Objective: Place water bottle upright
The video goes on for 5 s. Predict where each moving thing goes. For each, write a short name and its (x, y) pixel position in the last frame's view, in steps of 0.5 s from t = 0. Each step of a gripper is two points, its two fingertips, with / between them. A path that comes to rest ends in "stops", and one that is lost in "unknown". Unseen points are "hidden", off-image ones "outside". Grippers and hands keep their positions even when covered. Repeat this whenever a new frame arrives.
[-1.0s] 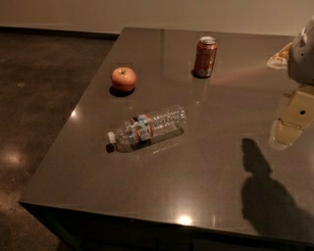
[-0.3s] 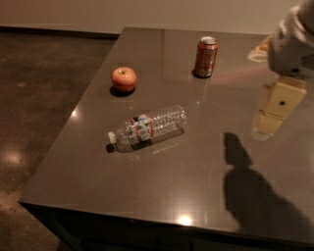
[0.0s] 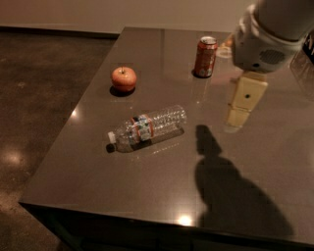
clear plastic water bottle: (149, 127) (149, 127) (149, 127) (149, 127) (149, 127) (150, 125) (151, 123) (156, 115) (168, 99) (176, 88) (184, 80)
robot gripper with yellow fingers: (231, 129)/(219, 53) (196, 127)/(180, 56) (171, 132)/(147, 65) (161, 145)/(134, 82) (155, 155)/(125, 98) (153, 148)/(132, 105) (151, 141)/(140, 113) (152, 129)/(148, 111) (161, 108)/(159, 89) (167, 96)/(167, 78) (174, 87)/(176, 70)

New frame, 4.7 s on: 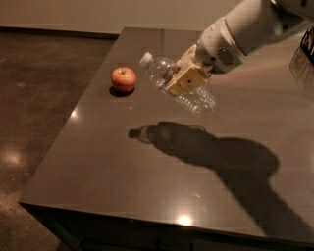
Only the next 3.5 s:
clear plastic water bottle: (180, 84) (187, 78) (191, 77) (193, 80) (196, 83) (196, 85) (196, 87) (196, 88)
robot gripper with yellow fingers: (170, 92)/(170, 75) (176, 84)/(179, 68) (180, 81)/(186, 67) (183, 82)/(192, 69) (186, 83)/(197, 72) (186, 91)/(201, 70) (186, 98)/(205, 67) (185, 102)/(208, 66)

